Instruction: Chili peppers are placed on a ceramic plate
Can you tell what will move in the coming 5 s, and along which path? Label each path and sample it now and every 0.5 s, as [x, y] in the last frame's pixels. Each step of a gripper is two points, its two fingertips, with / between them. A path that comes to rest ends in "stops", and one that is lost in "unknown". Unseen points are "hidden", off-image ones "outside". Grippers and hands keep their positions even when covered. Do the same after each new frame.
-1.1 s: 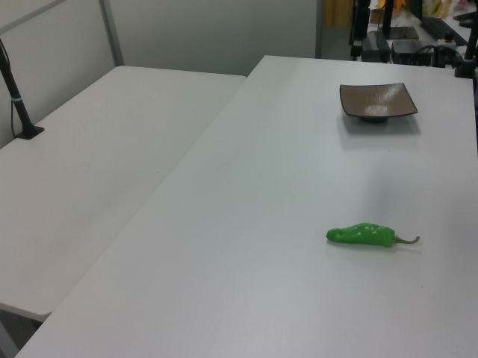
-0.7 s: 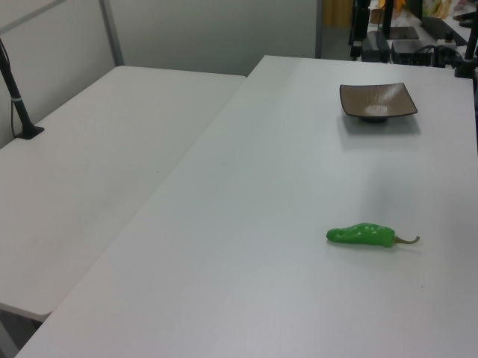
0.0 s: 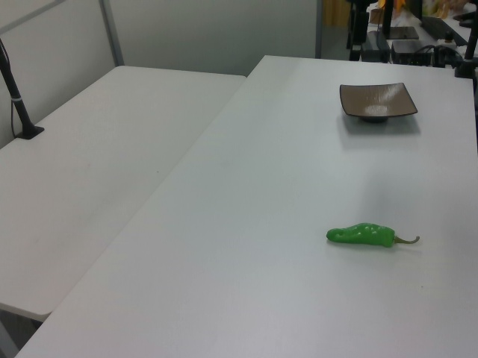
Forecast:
green chili pepper: [367, 235] [367, 235] [367, 235] [367, 235] [367, 235] [367, 235] [367, 234] [366, 227] [361, 209] [357, 139] [365, 91]
gripper: [351, 50]/[353, 61] [347, 74]/[347, 87] [360, 120]/[363, 137] [368, 167]/[370, 188] [371, 201]/[372, 224] [368, 219]/[368, 242] [368, 228]/[368, 243] [368, 231]/[368, 242] [363, 212]/[363, 222] [356, 138]/[355, 145] [364, 91]/[366, 96]

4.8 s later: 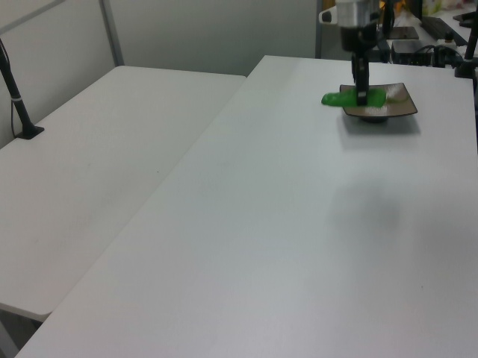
green chili pepper: [360, 98] [373, 78] [369, 83] [367, 89] [369, 97] [373, 101] stops
gripper: [361, 100]/[362, 106] [373, 79]/[375, 84] [367, 83]/[368, 88] [367, 89]/[369, 94] [368, 99]/[370, 104] [373, 102]/[375, 108] [372, 95]/[377, 107] [369, 72]/[368, 84] [373, 37]/[370, 46] [374, 34]/[371, 44] [359, 54]/[357, 66]

